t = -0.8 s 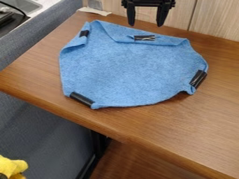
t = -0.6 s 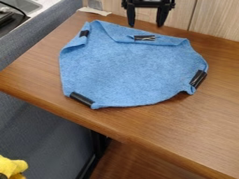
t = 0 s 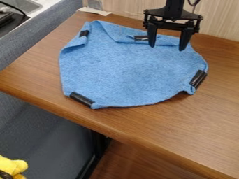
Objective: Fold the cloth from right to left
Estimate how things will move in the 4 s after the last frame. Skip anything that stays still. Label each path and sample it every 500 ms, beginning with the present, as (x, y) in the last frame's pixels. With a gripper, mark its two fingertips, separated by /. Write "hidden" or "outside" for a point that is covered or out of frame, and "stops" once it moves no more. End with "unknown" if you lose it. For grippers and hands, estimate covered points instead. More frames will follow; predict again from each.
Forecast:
blue cloth with black taped corners: (128, 65) (128, 65) (128, 65) (128, 65) (129, 66) (131, 67) (134, 68) (130, 66) (122, 62)
black robot gripper: (152, 47)/(181, 50) (168, 62)/(197, 70) (175, 70)/(204, 79) (182, 78)/(211, 89) (185, 81)/(205, 89) (188, 82)/(198, 87) (194, 81)/(201, 84) (182, 66)/(188, 67) (158, 48)/(164, 49)

